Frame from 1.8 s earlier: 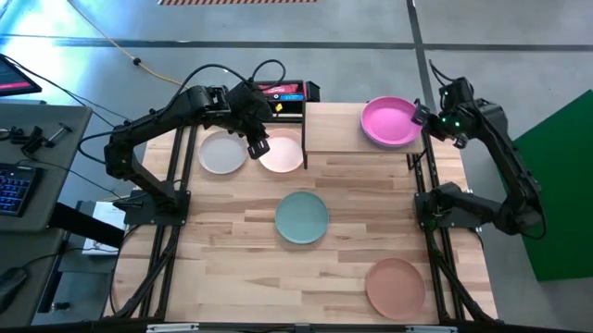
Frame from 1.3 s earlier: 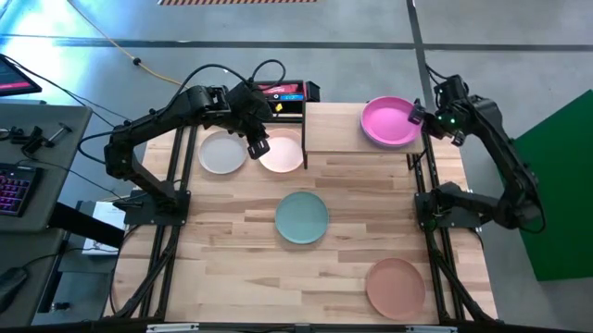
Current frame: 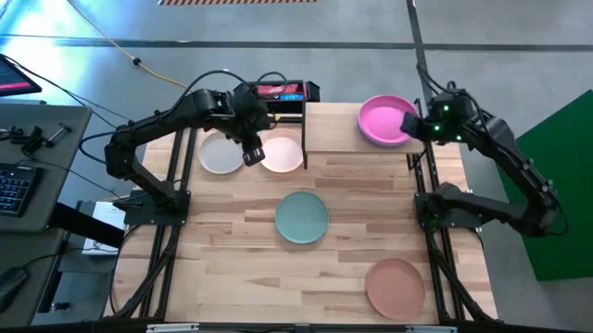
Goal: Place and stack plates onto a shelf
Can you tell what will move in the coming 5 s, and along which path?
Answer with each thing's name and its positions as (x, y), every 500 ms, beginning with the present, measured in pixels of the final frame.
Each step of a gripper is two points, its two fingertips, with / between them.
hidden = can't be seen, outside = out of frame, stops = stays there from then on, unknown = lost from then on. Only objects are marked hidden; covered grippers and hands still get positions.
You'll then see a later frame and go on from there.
robot's left gripper: (258, 139)/(261, 145) (249, 164)/(251, 170) (251, 173)/(253, 180) (251, 182)/(254, 188) (251, 193)/(253, 200) (254, 206)/(256, 213) (256, 212)/(258, 219) (255, 213)/(258, 219) (256, 213)/(258, 220) (255, 216)/(257, 223) (260, 222)/(263, 229)
robot's right gripper: (400, 129)/(400, 129) (372, 165)/(373, 165) (370, 217)/(370, 217) (382, 246)/(383, 245) (385, 263)/(385, 256) (383, 268)/(382, 262) (382, 266)/(380, 260) stops

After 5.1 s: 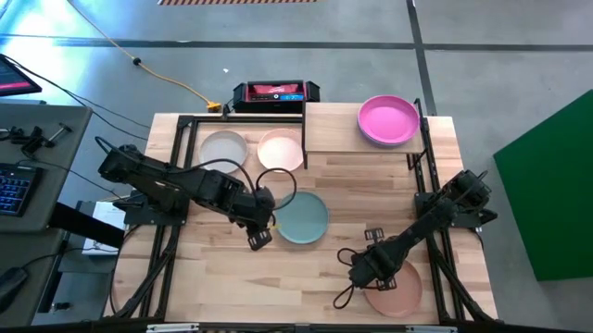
terracotta plate: (393, 288) (392, 288) (391, 288) (389, 287) (383, 281) (374, 272) (363, 258) (345, 217) (330, 158) (332, 124) (333, 113)
robot's left gripper: (263, 222)/(266, 229) (263, 223)/(266, 229) (263, 223)/(266, 229) (264, 223)/(267, 229) (264, 223)/(267, 229) (264, 223)/(267, 229) (265, 221)/(268, 227) (267, 212)/(271, 218) (270, 193)/(273, 200) (271, 177)/(274, 184) (270, 167)/(273, 174)
robot's right gripper: (378, 263)/(377, 257) (378, 263)/(376, 258) (379, 260)/(379, 259) (384, 258)/(384, 258) (384, 252)/(384, 252) (381, 244)/(381, 244) (376, 234)/(376, 234) (366, 198)/(366, 198) (355, 145)/(355, 145) (362, 112)/(362, 112) (361, 105)/(361, 105)

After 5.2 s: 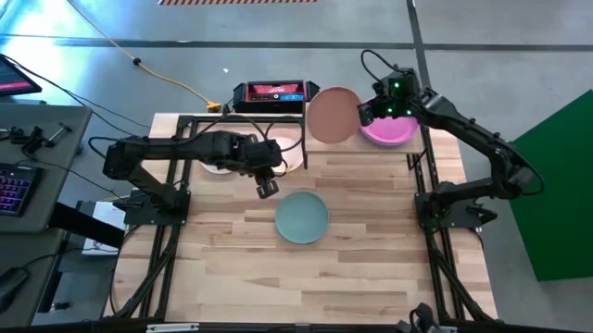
robot's left gripper: (270, 165)/(272, 172) (268, 161)/(272, 167) (268, 160)/(272, 166) (268, 161)/(272, 167) (269, 162)/(272, 168) (269, 163)/(272, 169) (266, 161)/(269, 168) (254, 165)/(256, 171) (238, 165)/(241, 170) (235, 162)/(239, 167) (234, 166)/(237, 171)
robot's right gripper: (358, 107)/(358, 107) (353, 110)/(353, 110) (353, 113)/(353, 113) (353, 107)/(353, 107) (349, 109)/(349, 109) (350, 108)/(350, 108) (345, 97)/(345, 97) (346, 107)/(349, 103) (353, 123)/(356, 119) stops

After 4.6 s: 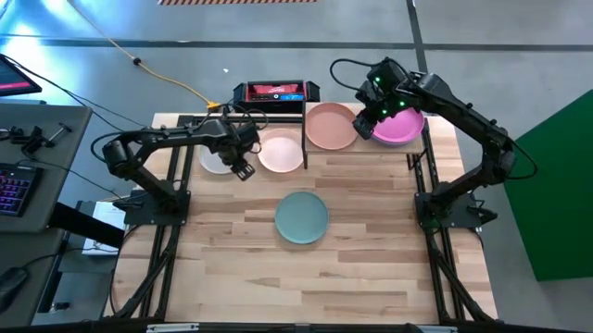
grey plate: (223, 152) (223, 152) (222, 152) (221, 152) (225, 145) (231, 136) (243, 106) (264, 73) (289, 71) (320, 90) (332, 107)
robot's left gripper: (235, 163)/(239, 168) (233, 167)/(237, 172) (232, 168)/(235, 172) (232, 171)/(233, 173) (231, 172)/(232, 172) (239, 163)/(239, 163) (247, 135)/(247, 135) (264, 100)/(264, 100) (284, 100)/(284, 100) (308, 117)/(308, 117) (315, 131)/(315, 131)
robot's right gripper: (353, 123)/(356, 119) (353, 123)/(356, 119) (353, 123)/(356, 119) (353, 123)/(356, 119) (352, 121)/(355, 117) (350, 120)/(354, 116) (353, 116)/(357, 112) (361, 106)/(366, 103) (376, 89)/(382, 87) (386, 92)/(392, 90) (385, 93)/(391, 91)

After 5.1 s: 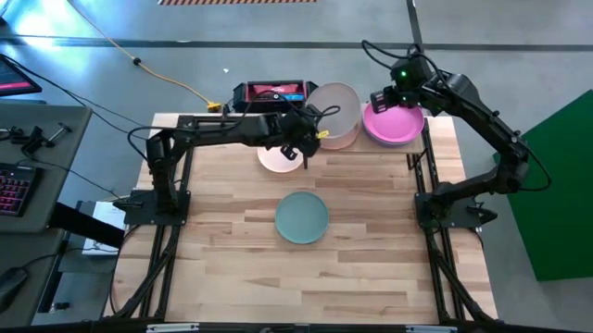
grey plate: (334, 110) (336, 117) (334, 119) (333, 124) (332, 126) (331, 129) stops
robot's left gripper: (315, 130)/(315, 130) (316, 136)/(316, 136) (312, 137)/(312, 137) (314, 136)/(312, 138) (312, 136)/(309, 140) (312, 136)/(309, 142) (313, 141)/(309, 147) (290, 133)/(289, 140) (262, 147)/(263, 154) (254, 153)/(255, 160) (246, 152)/(248, 159)
robot's right gripper: (384, 94)/(390, 92) (384, 94)/(390, 92) (383, 95)/(389, 93) (381, 96)/(388, 94) (381, 96)/(388, 94) (381, 96)/(388, 94) (381, 97)/(387, 95) (364, 115)/(368, 111) (332, 145)/(333, 140) (316, 166)/(317, 162) (314, 160)/(314, 155)

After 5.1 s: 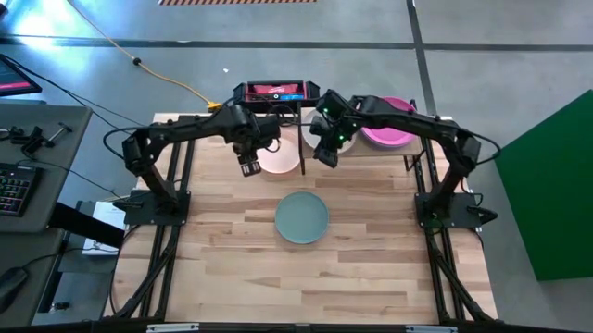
robot's left gripper: (245, 150)/(247, 157) (239, 143)/(241, 150) (239, 143)/(241, 149) (234, 147)/(237, 153) (225, 144)/(228, 150) (217, 149)/(221, 155) (216, 152)/(220, 160) stops
robot's right gripper: (314, 158)/(315, 154) (315, 155)/(316, 150) (317, 153)/(318, 149) (322, 158)/(323, 154) (333, 184)/(334, 179) (329, 201)/(333, 197) (332, 211)/(337, 208) (329, 213)/(334, 211) (327, 214)/(332, 212) (325, 215)/(330, 213) (323, 218)/(328, 216)

